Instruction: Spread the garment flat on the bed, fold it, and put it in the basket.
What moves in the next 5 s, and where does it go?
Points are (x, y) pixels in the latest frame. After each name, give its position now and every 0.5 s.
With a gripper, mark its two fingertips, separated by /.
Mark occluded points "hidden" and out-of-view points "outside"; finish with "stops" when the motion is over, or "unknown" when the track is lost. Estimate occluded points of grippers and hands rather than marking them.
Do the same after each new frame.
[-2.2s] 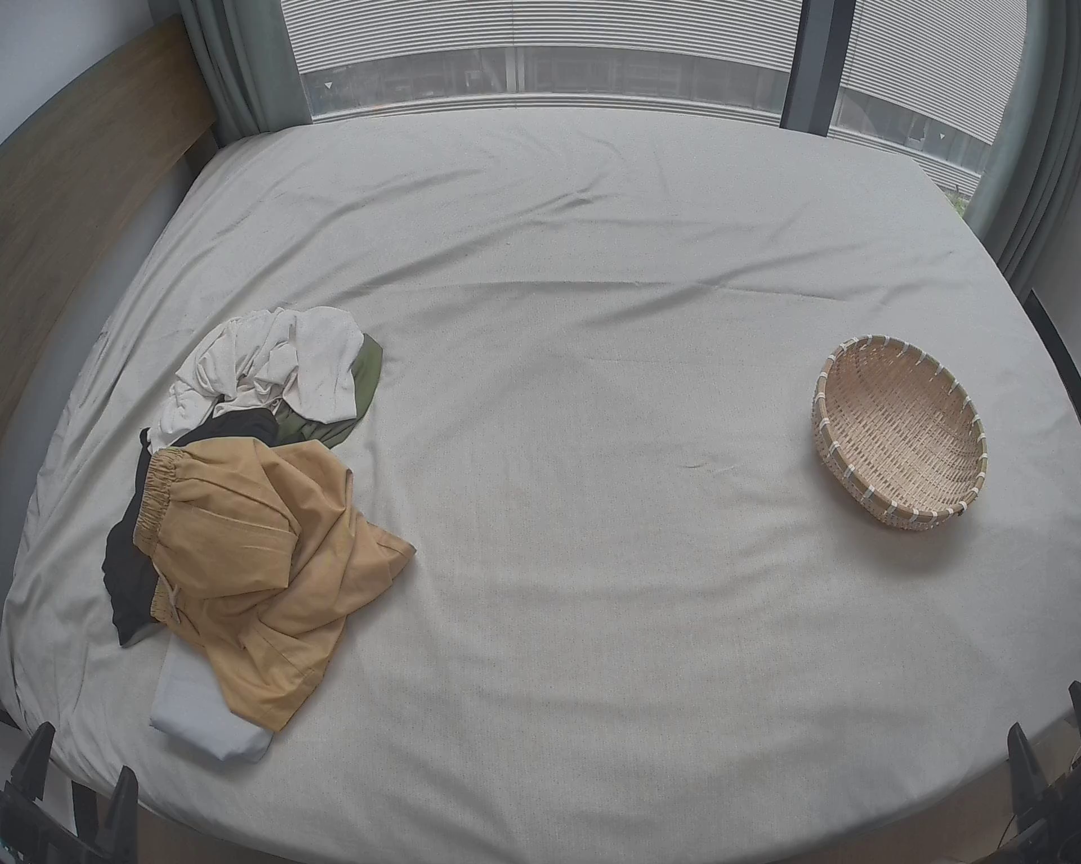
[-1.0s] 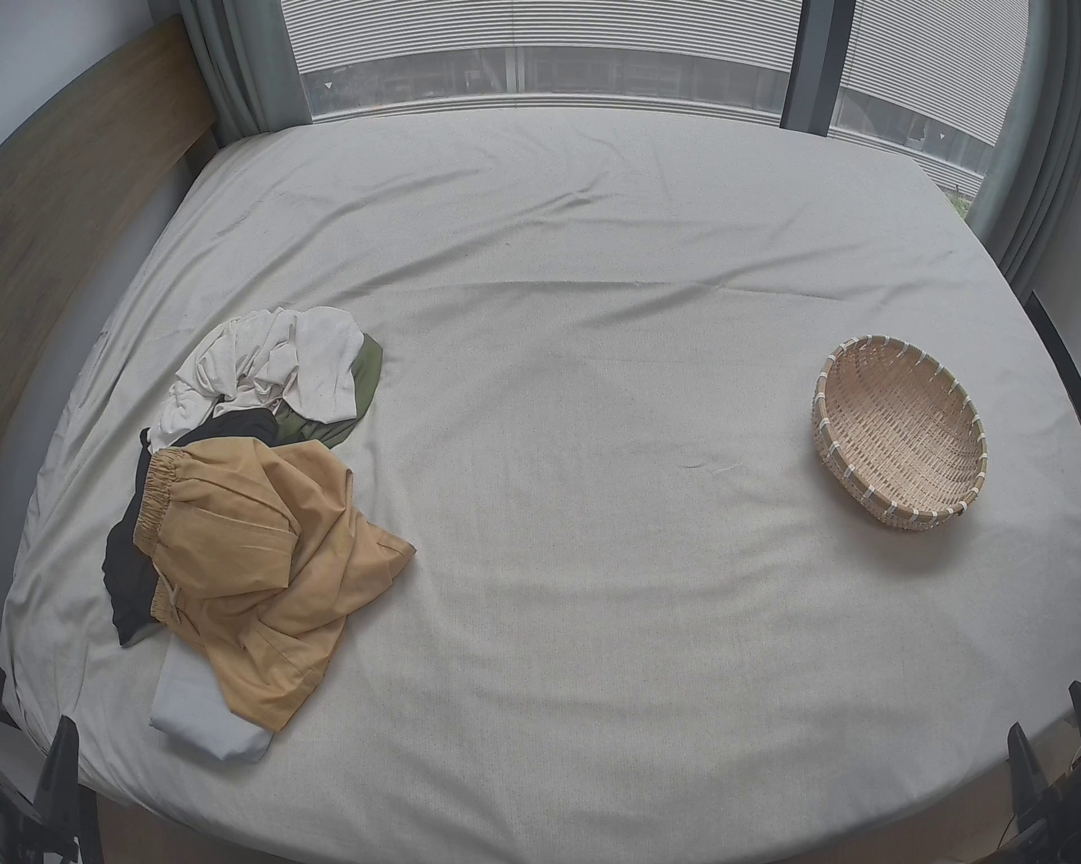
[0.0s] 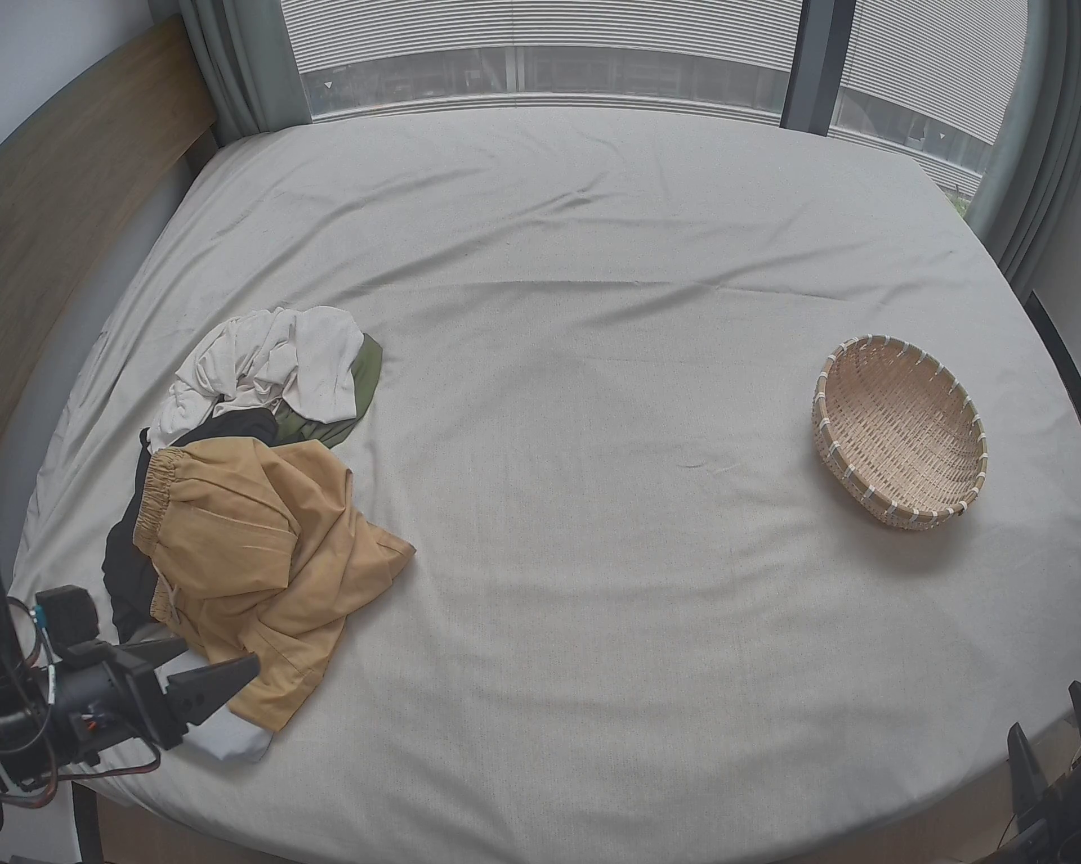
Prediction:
tan drawstring shorts: (263, 567) (263, 567) (263, 567) (264, 566) (270, 562) (288, 554) (332, 550) (410, 556) (481, 561) (508, 559) (526, 566)
robot's left gripper: (191, 638)/(260, 655) (247, 635)/(313, 630) (259, 679)/(324, 672) (270, 662)/(332, 651) (313, 623)/(322, 620) (354, 590)/(358, 589) (437, 571)/(442, 569) (524, 553)/(529, 552) (597, 550)/(603, 549) (633, 540)/(639, 538) (658, 551)/(673, 548)

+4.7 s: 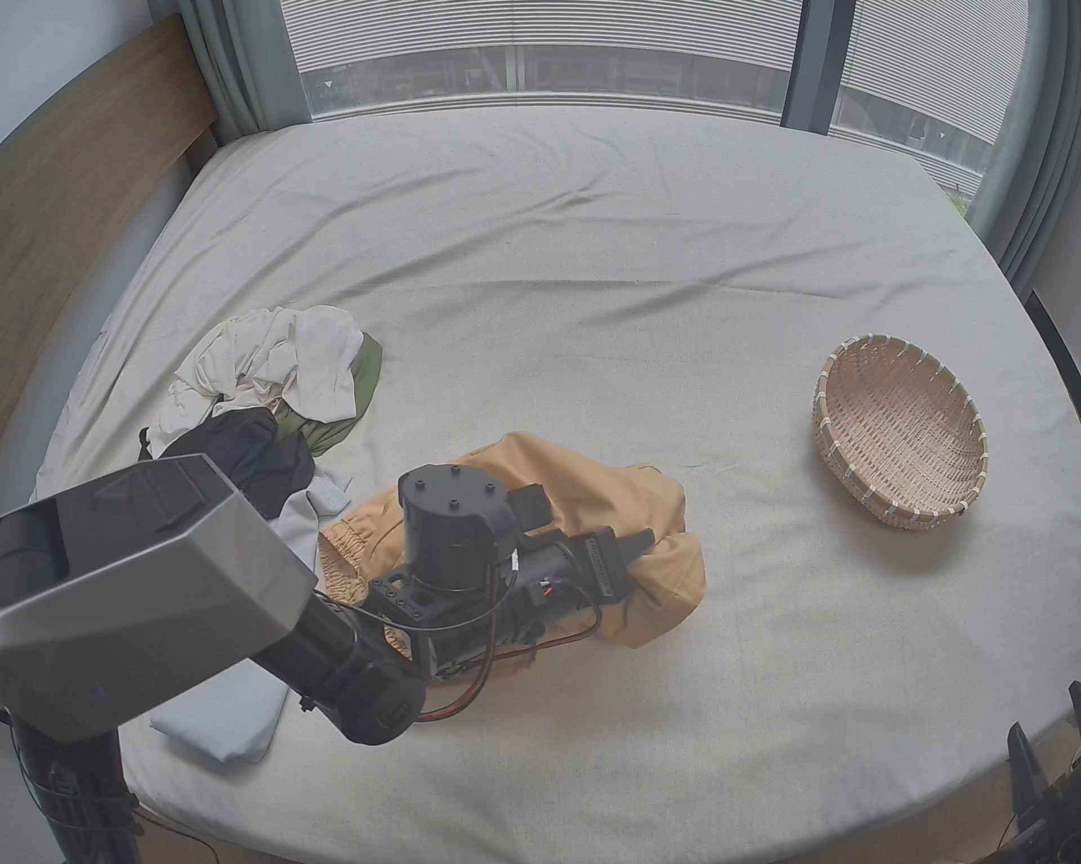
tan drawstring shorts: (515, 557) (534, 572) (537, 575) (539, 577) (539, 577) (539, 577) (539, 577) (537, 576) (535, 574) (526, 568) (513, 557)
robot's left gripper: (649, 536)/(654, 535) (640, 556)/(707, 544) (590, 622)/(676, 619) (405, 592)/(474, 580) (373, 624)/(438, 610) (410, 587)/(472, 571) (419, 537)/(473, 508) (438, 549)/(495, 522) (457, 521)/(461, 519) (377, 407)/(379, 405) (369, 411)/(371, 409)
robot's right gripper: (1020, 719)/(1076, 681) (1020, 719)/(1076, 681) (1020, 719)/(1076, 681) (1021, 719)/(1076, 681) (1021, 719)/(1076, 680) (1021, 719)/(1076, 680) (1021, 719)/(1076, 680) (1021, 719)/(1076, 680) (1021, 719)/(1076, 681) (1059, 688)/outside (1069, 616)/(1058, 597)

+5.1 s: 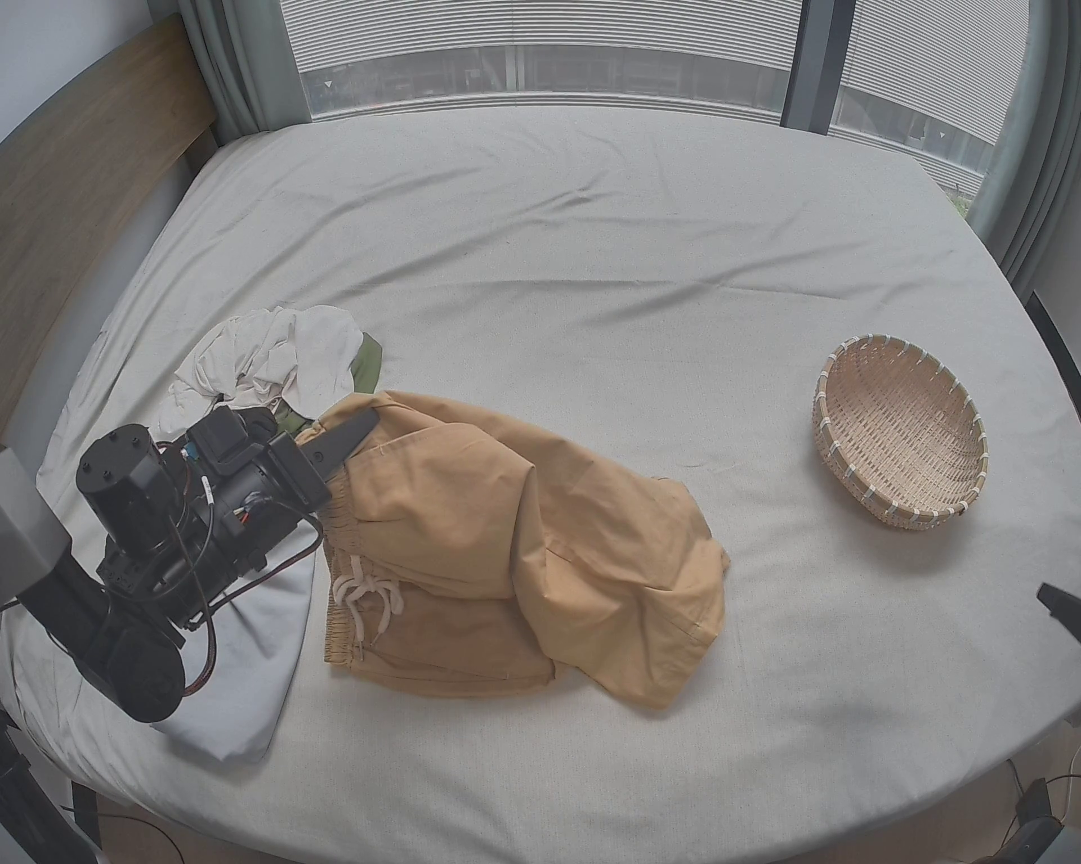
robot's left gripper: (371, 420)/(373, 418) (381, 452)/(384, 450) (386, 460)/(389, 458) (389, 461)/(392, 460) (388, 461)/(391, 460) (389, 461)/(392, 459) (391, 463)/(394, 462) (382, 457)/(385, 455) (380, 451)/(383, 450) (389, 444)/(392, 443) (389, 445)/(392, 443)
robot's right gripper: (1052, 576)/(1037, 570) (835, 551)/(857, 569) (723, 606)/(764, 619) (674, 629)/(726, 634) (653, 636)/(706, 641) (631, 626)/(683, 629) (673, 623)/(675, 623) (747, 547)/(749, 548) (706, 572)/(727, 579) (657, 572)/(702, 581) (638, 589)/(681, 592)

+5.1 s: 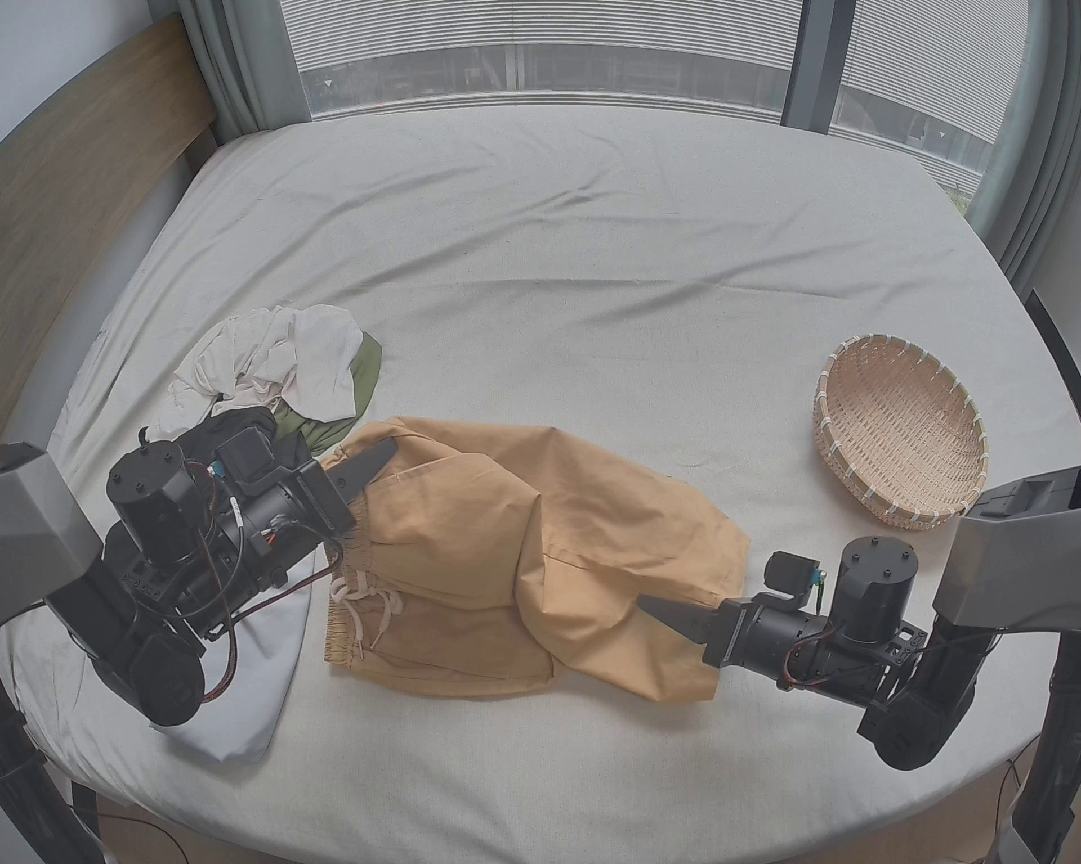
tan drawstring shorts: (525, 560) (528, 545) (539, 525) (559, 501) (573, 489) (568, 474) (561, 477) (555, 480) (549, 483) (527, 516) (529, 522)
robot's left gripper: (389, 445)/(392, 443) (384, 434)/(387, 433) (368, 394)/(370, 393) (316, 396)/(317, 396) (289, 383)/(290, 383) (283, 342)/(283, 341) (313, 327)/(315, 326) (346, 321)/(348, 319) (363, 323)/(374, 317) (341, 353)/(385, 321) (294, 393)/(349, 374)
robot's right gripper: (646, 594)/(674, 594) (692, 554)/(694, 554) (778, 465)/(779, 465) (885, 341)/(885, 342) (920, 314)/(920, 315) (895, 300)/(895, 301) (844, 308)/(844, 309) (807, 301)/(809, 302) (777, 289)/(784, 295) (765, 344)/(797, 365) (762, 455)/(797, 464)

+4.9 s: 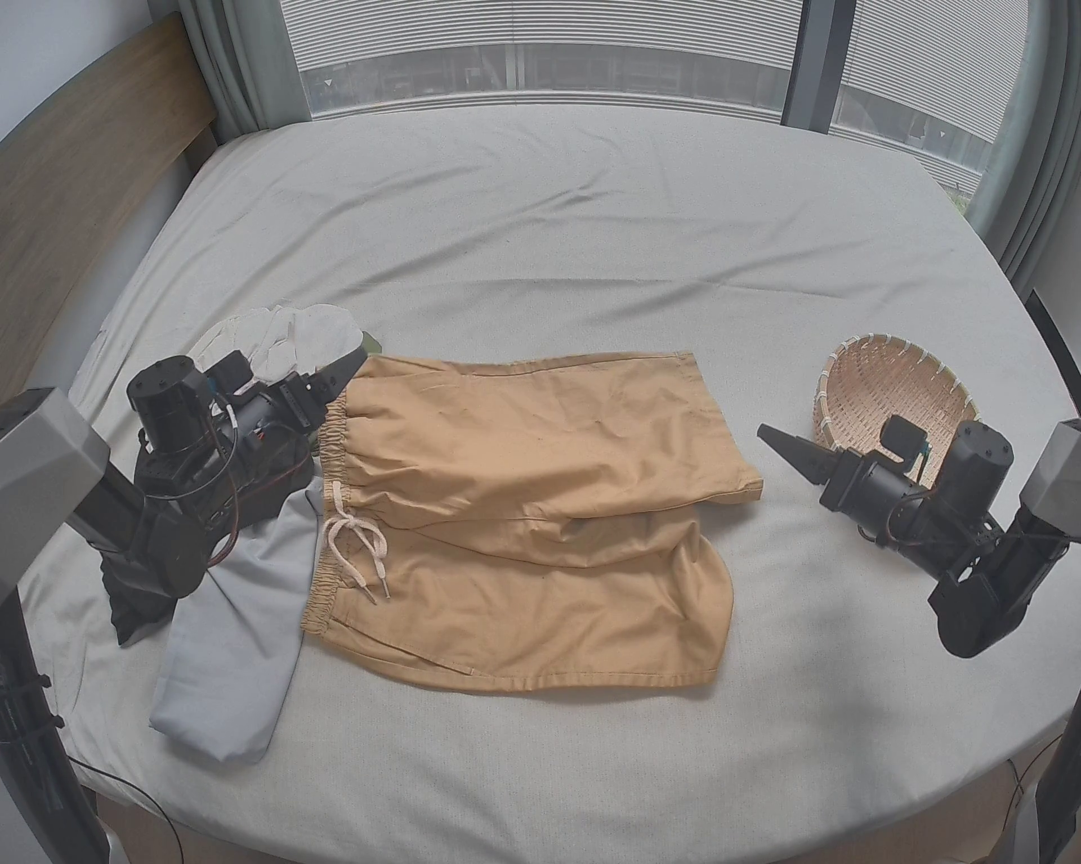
robot's left gripper: (303, 382)/(357, 360) (326, 431)/(380, 432) (373, 501)/(430, 509) (373, 518)/(429, 526) (372, 523)/(429, 531) (373, 527)/(429, 535) (371, 533)/(427, 541) stops
robot's right gripper: (765, 433)/(799, 444) (733, 540)/(775, 542) (696, 593)/(743, 593) (720, 607)/(722, 607) (734, 616)/(737, 616) (646, 606)/(649, 606) (587, 618)/(639, 602) (707, 560)/(757, 559) (722, 568)/(765, 586) (718, 514)/(746, 556) (741, 525)/(742, 528)

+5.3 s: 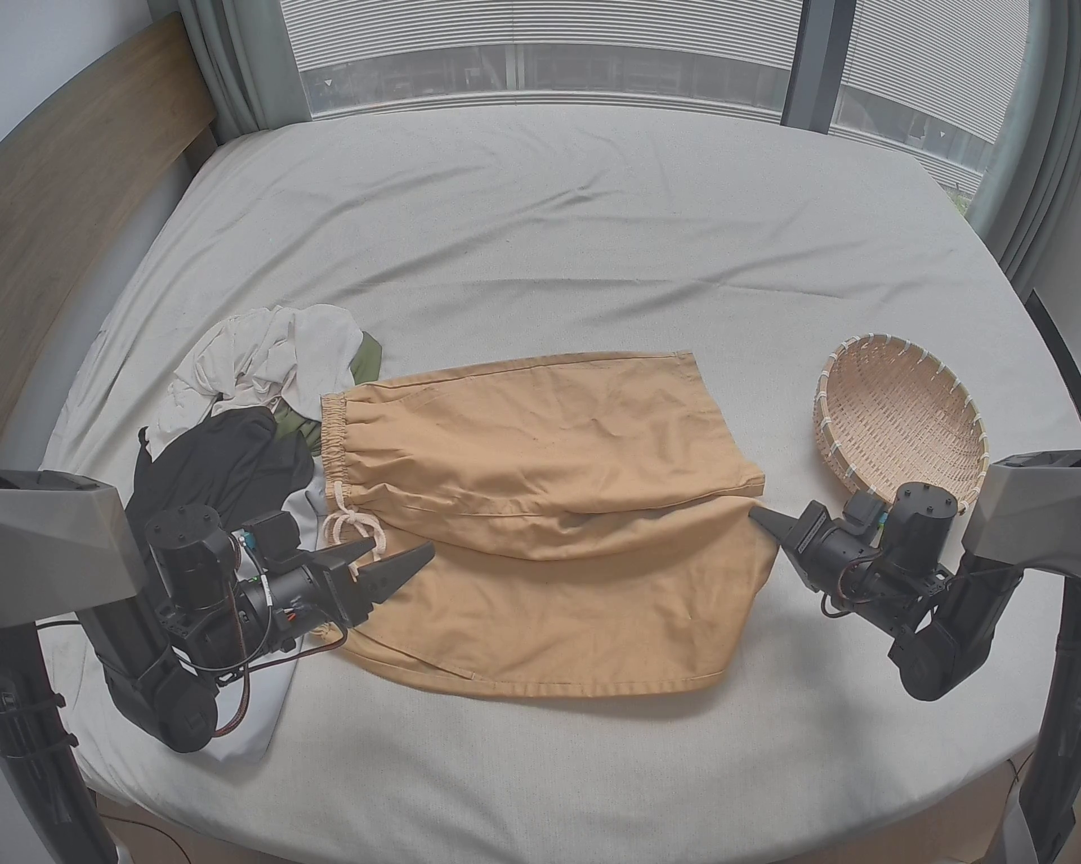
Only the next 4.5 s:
robot's left gripper: (373, 540)/(430, 548) (373, 544)/(429, 552) (372, 548)/(428, 557) (372, 549)/(428, 557) (371, 551)/(427, 559) (360, 568)/(416, 575) (301, 620)/(353, 613) (304, 639)/(353, 626) (336, 621)/(343, 619) (333, 622)/(337, 621)
robot's right gripper: (759, 505)/(760, 507) (758, 513)/(766, 520) (746, 557)/(786, 582) (702, 591)/(745, 610) (725, 646)/(762, 659) (784, 621)/(818, 635) (763, 644)/(803, 653) (764, 643)/(807, 654) (763, 644)/(806, 654) (747, 647)/(792, 658)

